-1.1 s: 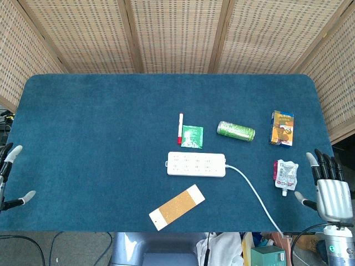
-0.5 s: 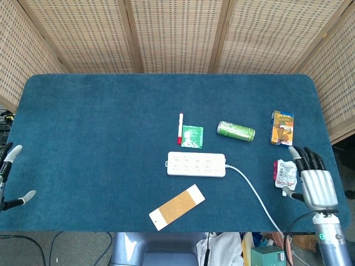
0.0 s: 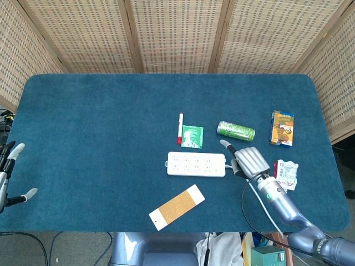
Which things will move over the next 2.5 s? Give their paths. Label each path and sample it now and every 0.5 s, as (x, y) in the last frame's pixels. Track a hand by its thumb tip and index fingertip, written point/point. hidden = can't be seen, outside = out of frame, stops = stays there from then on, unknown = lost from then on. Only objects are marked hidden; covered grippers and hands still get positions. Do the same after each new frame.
right robot hand: (233, 161)/(221, 141) (227, 165)/(216, 154) (225, 172)/(215, 163) (226, 172)/(216, 165) (225, 171)/(216, 165) (231, 162)/(220, 153)

